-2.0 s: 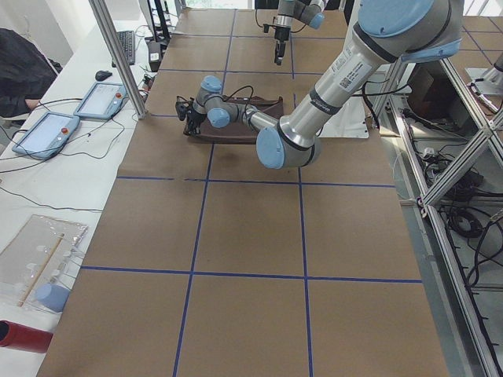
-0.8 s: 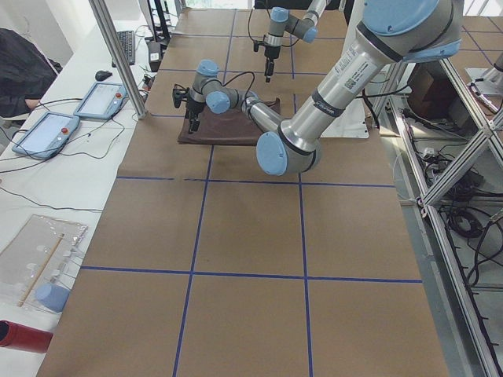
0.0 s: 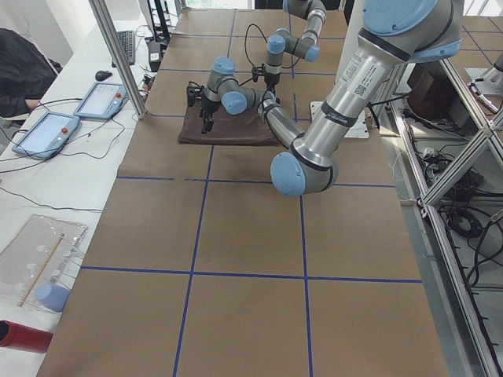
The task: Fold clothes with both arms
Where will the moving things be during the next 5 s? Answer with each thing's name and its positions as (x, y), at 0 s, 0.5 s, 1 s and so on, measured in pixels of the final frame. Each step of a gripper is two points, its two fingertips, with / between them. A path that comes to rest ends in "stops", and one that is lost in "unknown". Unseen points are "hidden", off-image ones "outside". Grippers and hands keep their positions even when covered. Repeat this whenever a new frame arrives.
robot's left gripper: (203, 133)/(201, 118) (204, 133)/(202, 118) (204, 134)/(202, 119) (205, 134)/(203, 119) (205, 133)/(203, 118) (209, 133)/(207, 118) (255, 135)/(248, 120) (280, 142)/(272, 129) (280, 146)/(272, 134) (278, 146)/(272, 137) (275, 141)/(275, 141)
robot's right gripper: (269, 106)/(268, 96) (273, 107)/(271, 96) (273, 106)/(271, 94) (271, 102)/(269, 90) (267, 96)/(265, 83) (262, 90)/(259, 78) (260, 85)/(258, 75) (260, 83)/(258, 73) stops

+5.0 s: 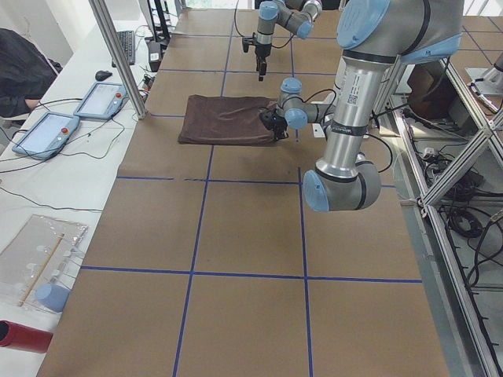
robot's left gripper: (275, 141)/(275, 141) (277, 136)/(277, 136) (277, 136)/(276, 135) (276, 136)/(276, 135) (276, 136)/(276, 135) (276, 136)/(276, 135) (275, 136)/(274, 135) (274, 136)/(274, 135) (274, 136)/(274, 135) (274, 135)/(273, 135) (275, 130)/(275, 129)
robot's right gripper: (260, 81)/(258, 72) (263, 85)/(265, 76) (266, 98)/(273, 90) (269, 105)/(276, 96) (270, 106)/(277, 97) (270, 106)/(277, 98) (270, 106)/(275, 100) (270, 105)/(272, 103) (270, 106)/(270, 106) (269, 104)/(269, 104) (271, 101)/(272, 100)

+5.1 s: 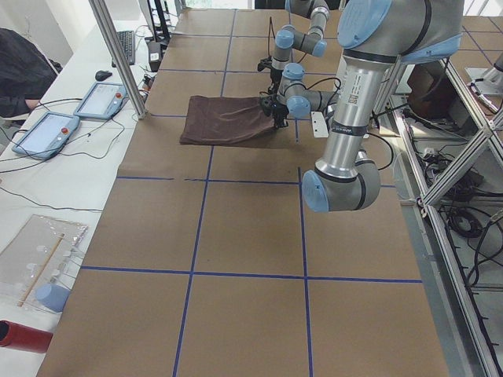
robot's right gripper: (272, 101)/(273, 100) (271, 104)/(278, 97) (270, 109)/(280, 101) (273, 110)/(283, 103) (274, 110)/(284, 103) (275, 110)/(282, 105) (274, 110)/(281, 105) (274, 109)/(278, 106) stops

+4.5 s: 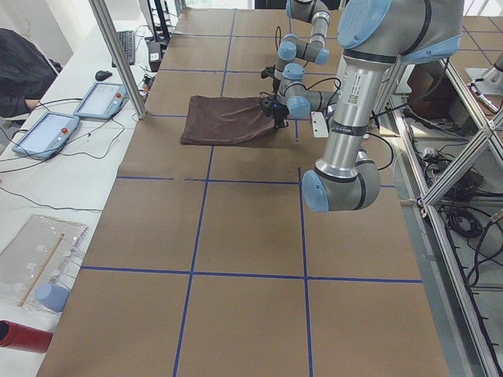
dark brown cloth: (232, 120) (238, 121) (244, 121) (242, 122) (239, 123) (235, 123) stops
robot's left gripper: (276, 130)/(275, 129) (277, 128)/(276, 127) (292, 119)/(292, 119) (292, 115)/(292, 114) (269, 113)/(269, 113) (243, 121)/(242, 120) (209, 140)/(206, 132) (194, 148)/(190, 133) (193, 152)/(193, 135) (179, 187)/(191, 169) (188, 233)/(202, 212)
robot's right gripper: (274, 108)/(275, 108) (276, 107)/(276, 107) (285, 100)/(285, 100) (276, 94)/(277, 94) (256, 89)/(256, 89) (239, 91)/(239, 91) (212, 101)/(214, 100) (196, 96)/(205, 89) (202, 77)/(208, 67) (218, 34)/(218, 25) (232, 15)/(232, 7)

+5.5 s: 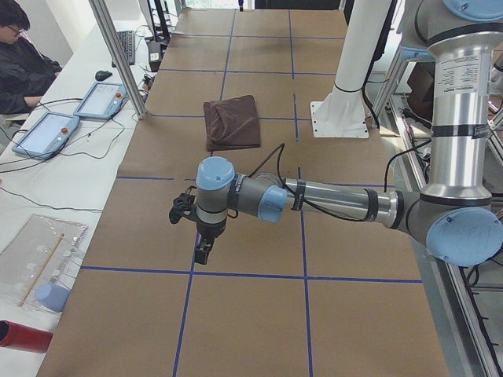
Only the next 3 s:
robot's left gripper: (203, 263)/(214, 238) (212, 279)/(223, 253) (204, 280)/(215, 253) stops
robot's right gripper: (242, 11)/(242, 3) (246, 3)/outside stops

